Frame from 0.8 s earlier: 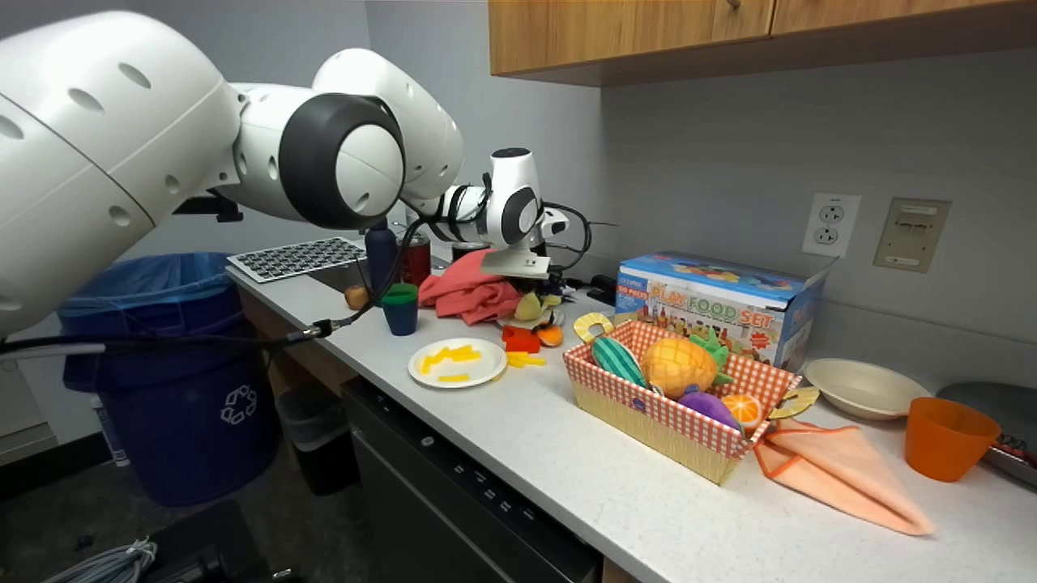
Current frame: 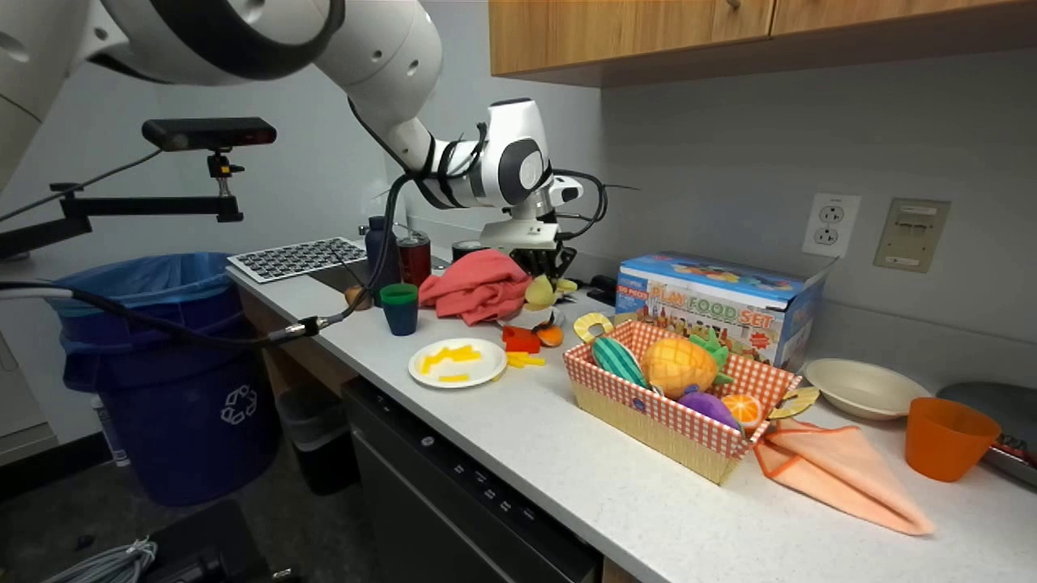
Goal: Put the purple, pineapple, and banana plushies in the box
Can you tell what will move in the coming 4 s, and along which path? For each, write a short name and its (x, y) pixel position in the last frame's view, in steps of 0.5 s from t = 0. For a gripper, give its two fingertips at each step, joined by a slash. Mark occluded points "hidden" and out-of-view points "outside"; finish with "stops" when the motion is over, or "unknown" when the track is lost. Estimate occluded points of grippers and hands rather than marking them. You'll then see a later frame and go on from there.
yellow banana plushie: (546, 291) (554, 301) (553, 303) (608, 297) (691, 324) (714, 358) (726, 371) (739, 380) (752, 389)
gripper: (553, 291)/(549, 291) (565, 299)/(561, 298) (563, 302)/(559, 301) (614, 298)/(609, 297) (707, 327)/(701, 326) (734, 365)/(728, 363) (730, 390)/(718, 384) (745, 376)/(704, 359) (704, 335)/(659, 317)

